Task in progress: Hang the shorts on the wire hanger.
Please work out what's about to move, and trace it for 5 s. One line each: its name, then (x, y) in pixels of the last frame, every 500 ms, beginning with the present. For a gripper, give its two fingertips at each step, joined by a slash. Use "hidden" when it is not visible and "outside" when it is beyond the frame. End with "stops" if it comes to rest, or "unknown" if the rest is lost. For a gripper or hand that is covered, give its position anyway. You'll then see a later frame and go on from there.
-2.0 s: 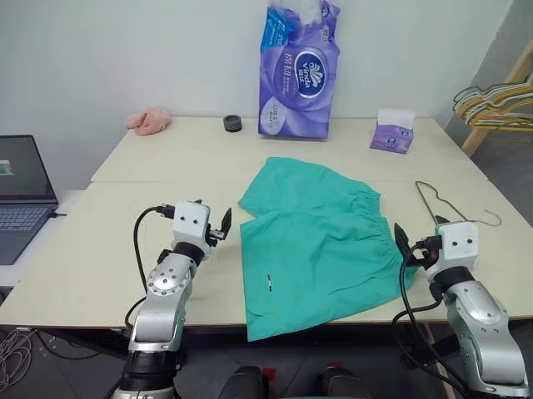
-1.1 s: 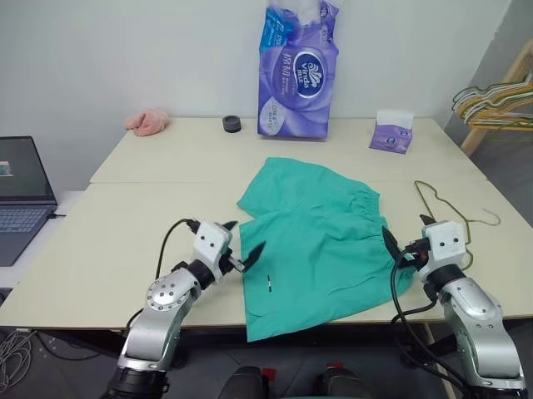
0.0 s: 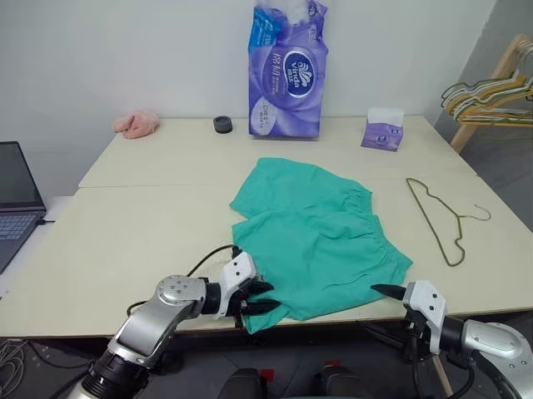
teal shorts: (308, 244) (307, 239) (303, 239) (309, 270) (307, 277) (309, 273) (305, 273) (300, 273) stops
green wire hanger: (443, 218) (443, 218) (441, 218) (439, 217) (438, 216) (437, 215) (432, 212) (424, 209) (414, 207) (379, 192) (317, 209)
left gripper: (274, 288)/(281, 303) (270, 283)/(272, 285) (266, 288)/(266, 290) (252, 335)/(254, 338) (253, 336)/(256, 355) (276, 295)/(275, 337) (297, 215)/(310, 253) (305, 211)/(315, 252) (306, 208)/(318, 249) (272, 170)/(291, 200) (243, 192)/(259, 212)
right gripper: (356, 322)/(370, 287) (389, 288)/(398, 251) (381, 262)/(380, 259) (399, 315)/(400, 312) (403, 323)/(402, 311) (422, 293)/(424, 252) (433, 230)/(465, 218) (431, 239)/(450, 239) (431, 248)/(436, 245) (411, 228)/(415, 224) (371, 206)/(371, 203)

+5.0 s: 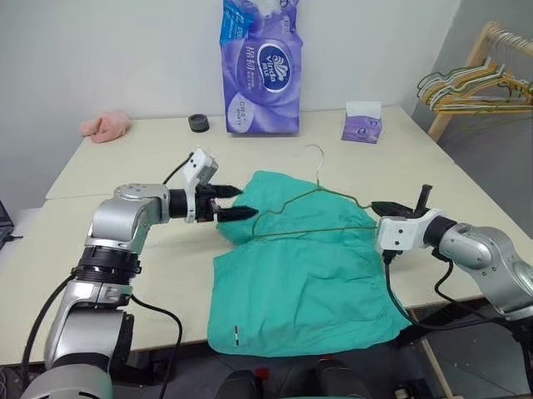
green wire hanger: (317, 209) (298, 213) (300, 213) (303, 212) (314, 218) (335, 244) (338, 244) (338, 242) (384, 237) (439, 263) (435, 273)
left gripper: (243, 192)/(259, 212) (254, 232)/(261, 254) (256, 247)/(259, 255) (261, 250)/(263, 254) (266, 243)/(268, 248) (277, 253)/(279, 258) (280, 252)/(281, 257) (291, 239)/(293, 264) (264, 211)/(272, 234) (265, 231)/(269, 256) (272, 235)/(274, 261)
right gripper: (371, 206)/(371, 203) (352, 203)/(352, 199) (352, 204)/(352, 201) (348, 229)/(351, 205) (366, 244)/(381, 205) (372, 273)/(380, 242) (373, 273)/(376, 266) (372, 283)/(374, 278) (409, 289)/(411, 286) (448, 329)/(450, 325) (444, 339)/(446, 336)

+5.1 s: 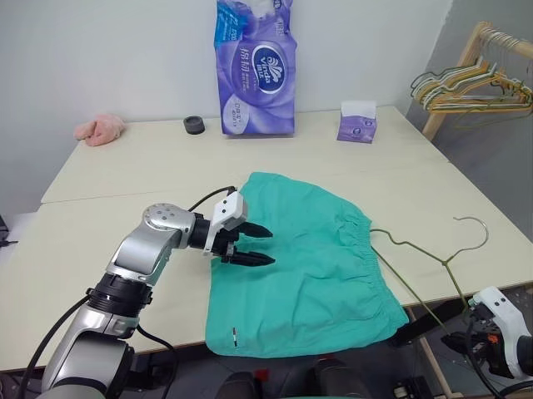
teal shorts: (296, 273) (295, 273) (294, 271) (293, 268) (293, 265) (289, 270) (286, 275) stops
green wire hanger: (431, 274) (410, 260) (389, 246) (378, 224) (367, 202) (344, 219) (325, 238) (321, 237) (317, 237) (318, 237) (314, 232)
left gripper: (273, 235)/(276, 261) (272, 232)/(275, 257) (270, 218)/(276, 243) (270, 202)/(279, 226) (270, 185)/(282, 209) (272, 184)/(279, 217) (277, 198)/(277, 229) (277, 217)/(277, 235) (277, 236)/(277, 241) (278, 239)/(279, 242) (276, 235)/(277, 238)
right gripper: (441, 340)/(443, 337) (435, 323)/(437, 320) (418, 297)/(420, 294) (402, 275)/(404, 272) (386, 254)/(387, 250) (374, 254)/(376, 250) (366, 258)/(367, 253) (362, 256)/(363, 249) (359, 254)/(358, 246) (403, 259)/(417, 231) (377, 293)/(398, 275)

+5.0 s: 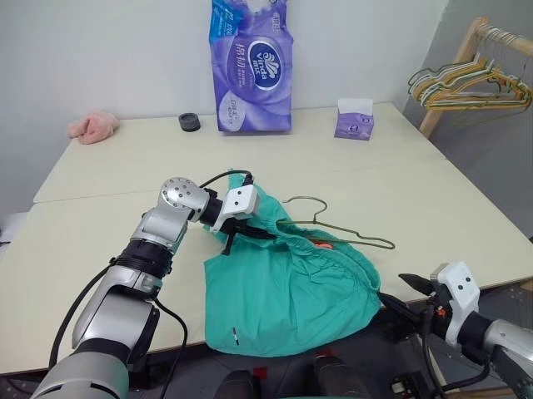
teal shorts: (284, 273) (281, 277) (289, 274) (299, 270) (309, 267) (317, 265) (324, 266) stops
green wire hanger: (314, 232) (312, 231) (309, 232) (306, 232) (310, 232) (315, 234) (322, 241) (325, 243) (326, 244) (326, 240) (331, 237)
left gripper: (276, 235)/(277, 238) (274, 234)/(275, 237) (268, 236)/(269, 239) (263, 238)/(264, 241) (272, 237)/(273, 241) (279, 239)/(280, 243) (282, 246)/(283, 250) (284, 250)/(285, 253) (284, 251)/(285, 254) (278, 237)/(279, 248) (268, 216)/(270, 235)
right gripper: (377, 293)/(398, 275) (365, 287)/(378, 280) (376, 273)/(379, 270) (382, 258)/(385, 255) (362, 244)/(366, 240) (356, 242)/(360, 234) (388, 265)/(397, 245) (379, 264)/(390, 245) (369, 263)/(378, 251) (372, 262)/(376, 256) (379, 263)/(381, 260)

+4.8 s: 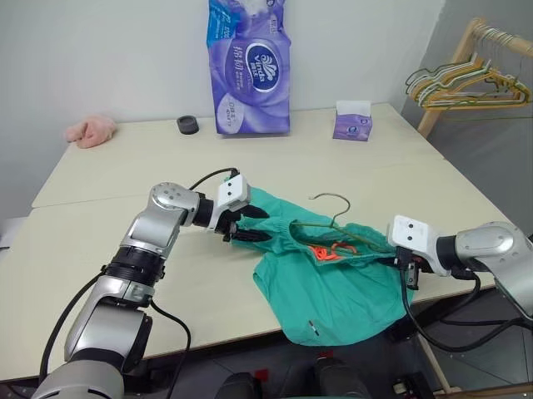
teal shorts: (324, 266) (325, 266) (327, 267) (328, 267) (337, 266) (358, 262) (411, 257) (474, 251) (518, 249) (521, 256) (525, 263)
green wire hanger: (329, 235) (333, 239) (338, 243) (338, 241) (358, 231) (413, 216) (452, 208) hidden hidden hidden hidden
left gripper: (270, 216)/(272, 238) (266, 215)/(267, 230) (262, 215)/(262, 223) (264, 217)/(263, 231) (283, 211)/(285, 235) (327, 200)/(334, 228) (380, 191)/(389, 225) (429, 175)/(438, 216) (462, 166)/(472, 210) (475, 165)/(482, 211) (488, 163)/(493, 212)
right gripper: (376, 261)/(378, 258) (383, 266)/(385, 263) (389, 271)/(391, 268) (388, 269)/(390, 267) (395, 270)/(397, 267) (417, 274)/(419, 272) (440, 274)/(442, 271) outside outside outside outside

